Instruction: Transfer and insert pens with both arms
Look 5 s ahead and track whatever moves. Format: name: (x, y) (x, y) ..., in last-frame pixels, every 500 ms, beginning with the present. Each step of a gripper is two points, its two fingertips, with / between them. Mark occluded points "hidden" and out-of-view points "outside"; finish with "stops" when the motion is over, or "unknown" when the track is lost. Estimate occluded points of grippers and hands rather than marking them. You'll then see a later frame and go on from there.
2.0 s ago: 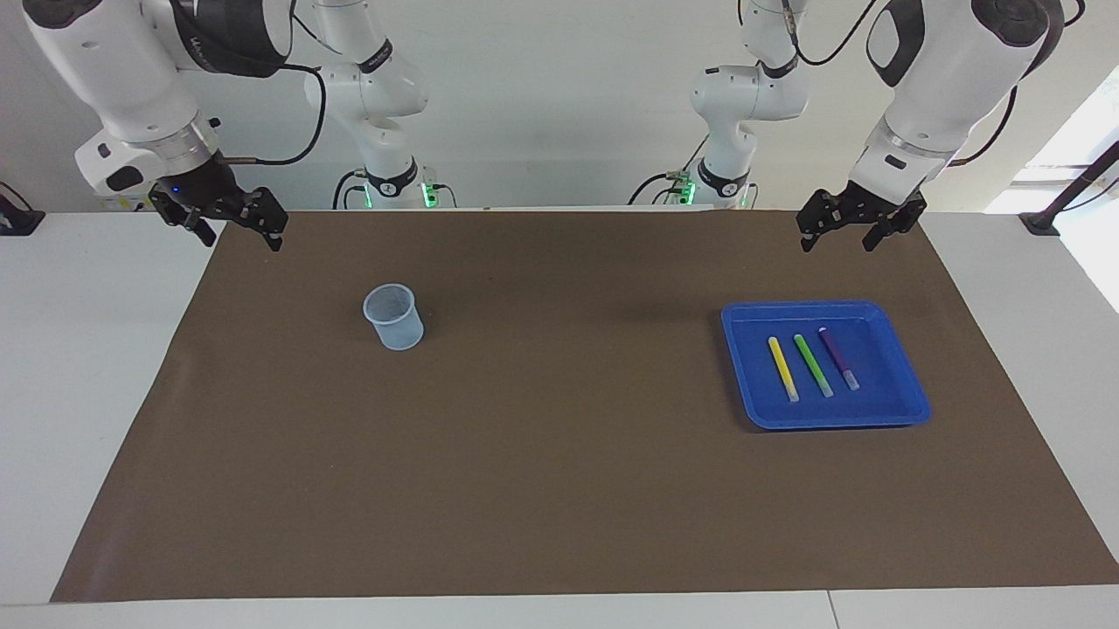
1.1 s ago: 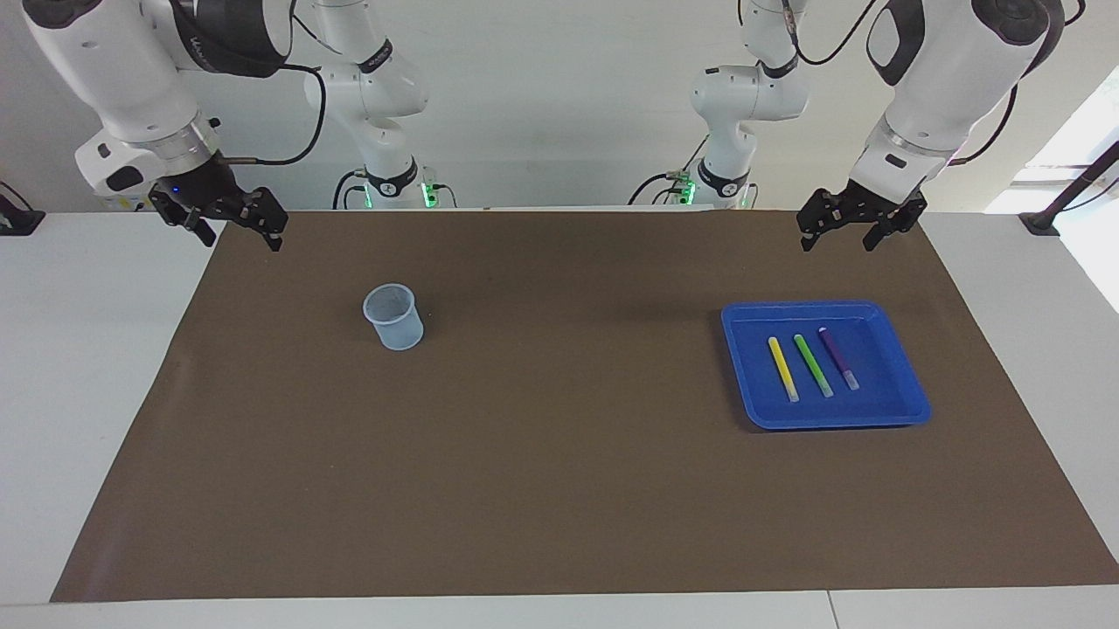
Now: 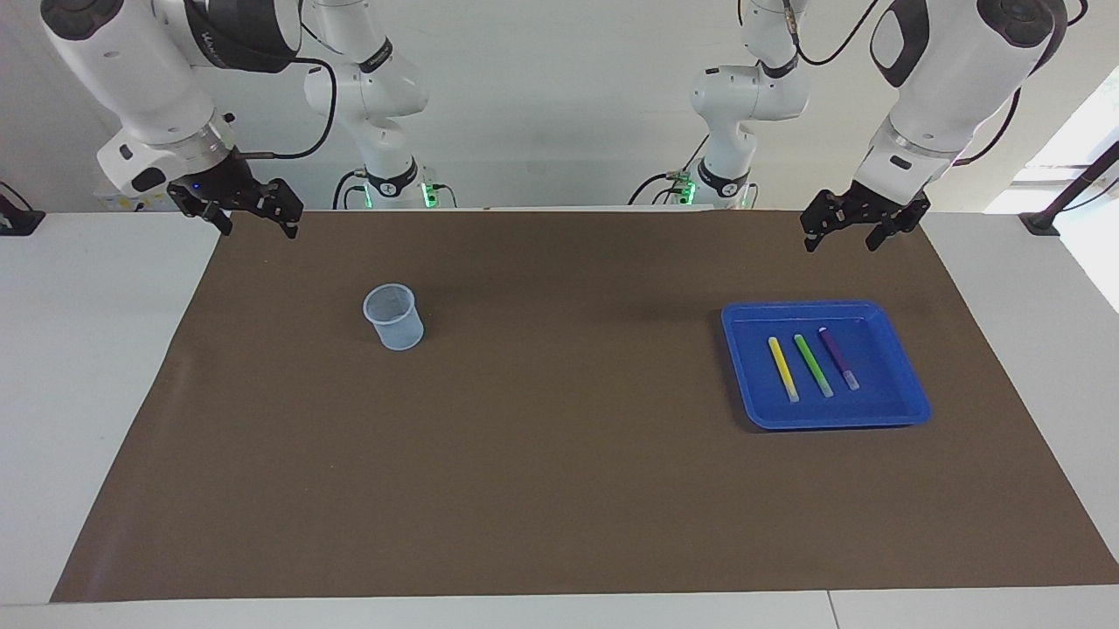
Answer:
purple pen: (837, 358) (837, 358) (837, 358) (837, 358) (837, 358) (837, 358) (837, 358) (838, 358) (842, 358) (840, 354) (797, 318)
robot's left gripper: (814, 247)/(871, 245) (809, 258)/(864, 256) (826, 287)/(875, 284) (833, 323)/(879, 320) (831, 346)/(875, 341) (833, 361)/(868, 357) (833, 367)/(862, 363) (836, 369)/(856, 366) (843, 369)/(851, 368) (848, 372)/(856, 371) (829, 350)/(838, 348)
robot's right gripper: (233, 230)/(294, 233) (256, 237)/(315, 233) (311, 232)/(355, 226) (398, 220)/(429, 219) (405, 205)/(432, 201) (444, 212)/(471, 213) (461, 221)/(489, 222) (488, 225)/(518, 223) (505, 230)/(535, 226) (526, 227)/(556, 223) (526, 228)/(556, 225)

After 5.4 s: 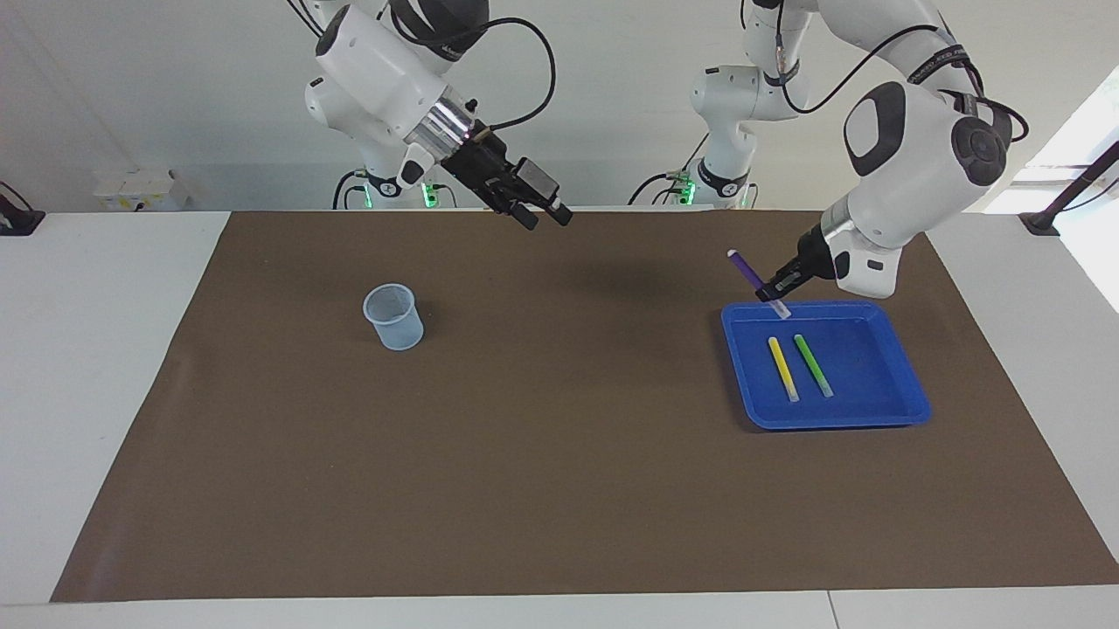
purple pen: (759, 285) (656, 246) (619, 245) (616, 243) (614, 243) (614, 243) (594, 243) (552, 243) (504, 251) (416, 271) (381, 290)
robot's left gripper: (768, 300)/(774, 295) (663, 260)/(666, 253) (627, 257)/(628, 249) (624, 256)/(626, 248) (623, 256)/(624, 248) (622, 256)/(623, 248) (620, 256)/(621, 248) (617, 269)/(620, 231) (644, 285)/(652, 245) (729, 309)/(748, 279) (797, 329)/(833, 316)
robot's right gripper: (535, 225)/(567, 221) (571, 231)/(606, 222) (578, 232)/(614, 224) (582, 234)/(615, 226) (590, 235)/(611, 231) (597, 234)/(605, 233) (596, 234)/(604, 233) (567, 238)/(576, 236) (430, 246)/(441, 245) (370, 271)/(380, 270) (362, 288)/(372, 287)

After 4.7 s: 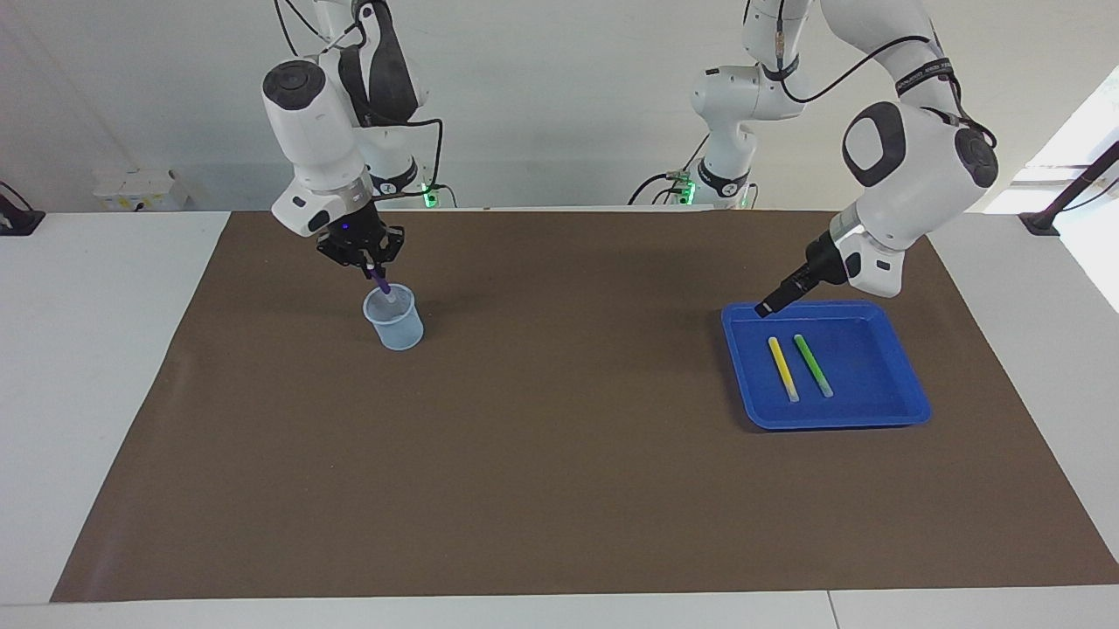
purple pen: (381, 280) (380, 297) (379, 314) stops
green pen: (813, 365) (813, 365) (813, 365) (813, 365) (815, 365) (817, 365) (804, 344) (767, 310) (653, 273) (618, 273) (611, 269)
robot's left gripper: (763, 313)/(789, 291) (802, 343)/(843, 334) (801, 368)/(845, 364) (805, 376)/(836, 374) (812, 378)/(833, 376) (818, 378)/(826, 377) (827, 360)/(835, 359) (764, 313)/(770, 309) (663, 288)/(665, 281) (622, 287)/(624, 280) (620, 282)/(621, 275)
robot's right gripper: (371, 277)/(381, 276) (361, 294)/(371, 293) (357, 296)/(382, 293) (369, 292)/(421, 284) (447, 277)/(486, 272) (527, 269)/(553, 271) (550, 274)/(573, 277) (549, 277)/(572, 281) (567, 276)/(592, 277) (589, 262)/(623, 256) (591, 267)/(622, 259)

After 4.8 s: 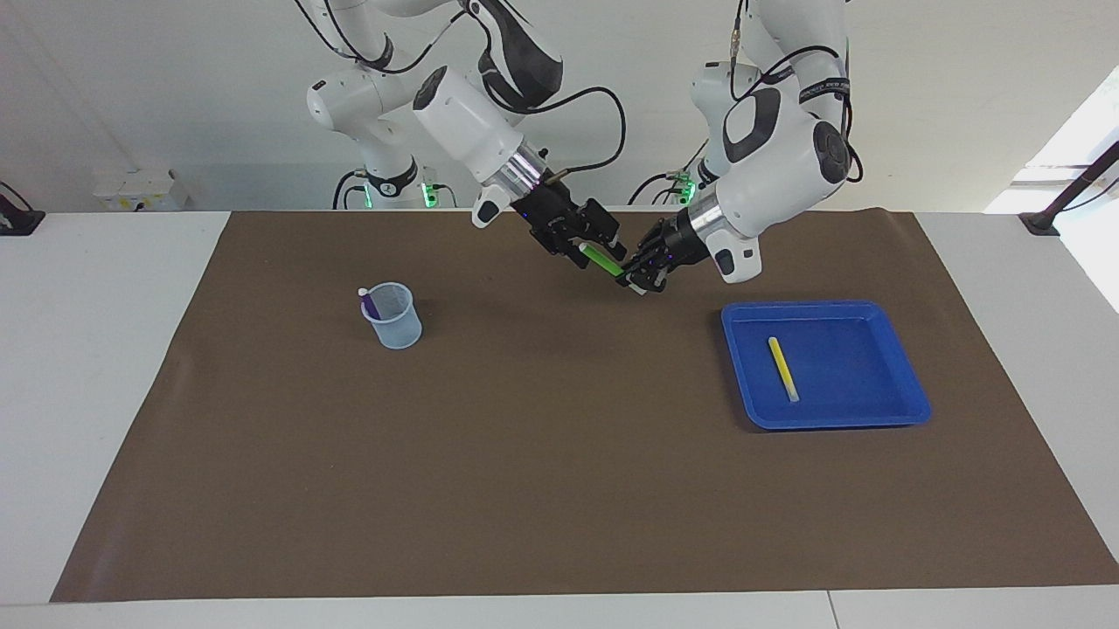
green pen: (612, 269) (610, 267) (610, 269) (589, 270) (467, 279) (376, 299) (372, 303) (380, 308) (386, 320) stops
robot's left gripper: (621, 283)/(623, 276) (618, 282)/(619, 274) (619, 282)/(620, 274) (620, 291)/(624, 266) (674, 315)/(690, 282) (771, 329)/(804, 313) (787, 357)/(834, 354) (774, 376)/(820, 377) (772, 380)/(804, 381) (786, 381)/(794, 382) (797, 359)/(806, 359)
robot's right gripper: (589, 266)/(623, 257) (595, 266)/(622, 259) (605, 266)/(613, 264) (594, 267)/(602, 266) (461, 280)/(472, 278) (365, 298)/(376, 296) (368, 296)/(379, 294) (375, 306)/(386, 303) (369, 307)/(400, 298) (391, 291)/(442, 276) (462, 268)/(504, 257)

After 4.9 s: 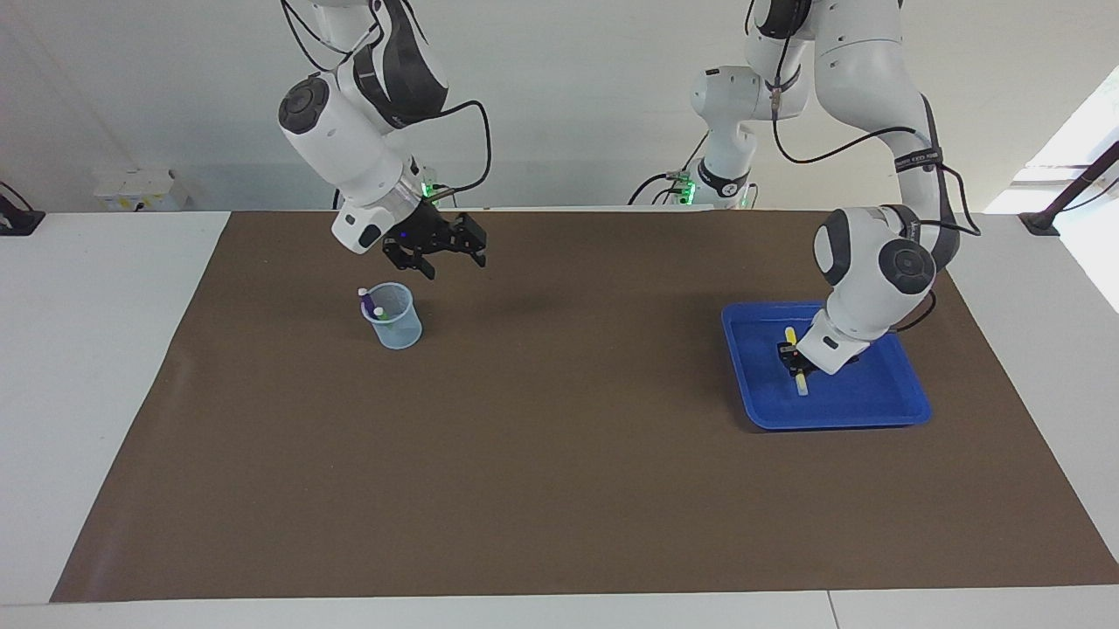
yellow pen: (795, 362) (771, 308) (693, 282) (639, 269) (613, 266) (604, 263) (603, 262) (603, 262) (599, 261) (555, 250) (459, 263)
robot's left gripper: (797, 368)/(806, 368) (768, 319)/(774, 316) (694, 294)/(697, 287) (634, 284)/(637, 276) (619, 278)/(620, 269) (613, 276)/(614, 267) (612, 276)/(613, 267) (612, 277)/(614, 268) (614, 278)/(615, 269) (609, 288)/(614, 244) (619, 297)/(627, 253)
robot's right gripper: (450, 271)/(494, 260) (488, 235)/(522, 221) (516, 210)/(549, 200) (545, 216)/(578, 207) (567, 231)/(601, 221) (576, 247)/(607, 236) (578, 251)/(602, 243) (583, 253)/(596, 248) (585, 253)/(593, 251) (549, 246)/(558, 243) (412, 268)/(423, 264)

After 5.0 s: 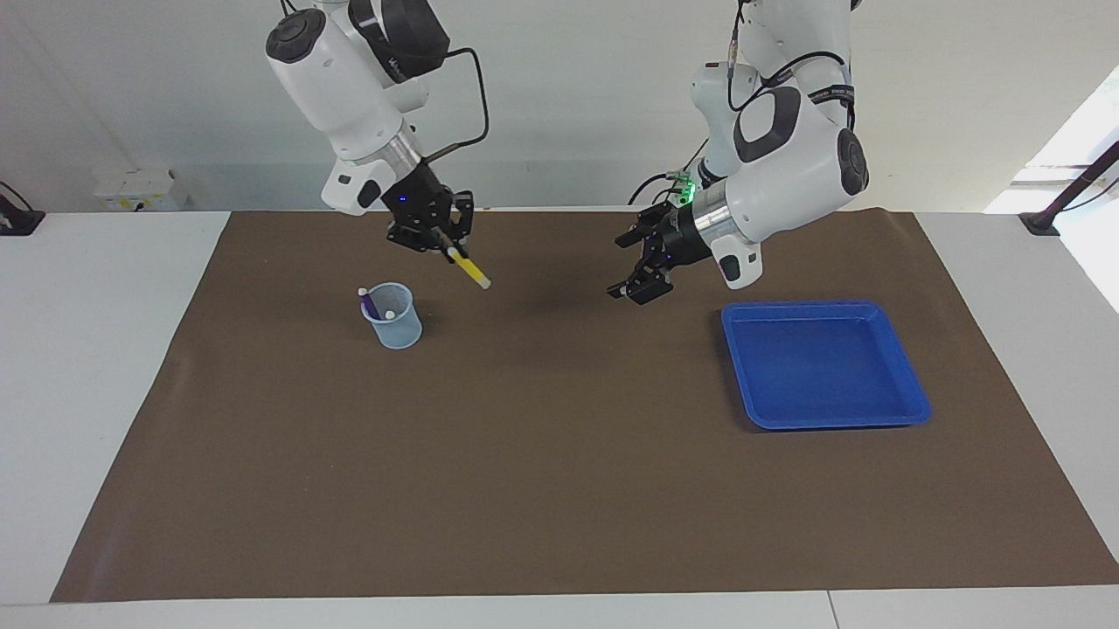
yellow pen: (463, 262) (396, 273) (384, 287) (392, 314) (395, 326) stops
robot's left gripper: (618, 296)/(625, 251) (666, 316)/(683, 280) (725, 317)/(757, 291) (778, 278)/(826, 262) (824, 227)/(880, 224) (816, 230)/(873, 229) stops
robot's right gripper: (417, 267)/(427, 264) (374, 277)/(384, 274) (375, 282)/(386, 278) (348, 275)/(400, 259) (270, 217)/(332, 206) (219, 234)/(286, 227) (205, 241)/(272, 236) (200, 246)/(265, 242) (207, 253)/(271, 249) (198, 252)/(263, 248) (196, 250)/(262, 246)

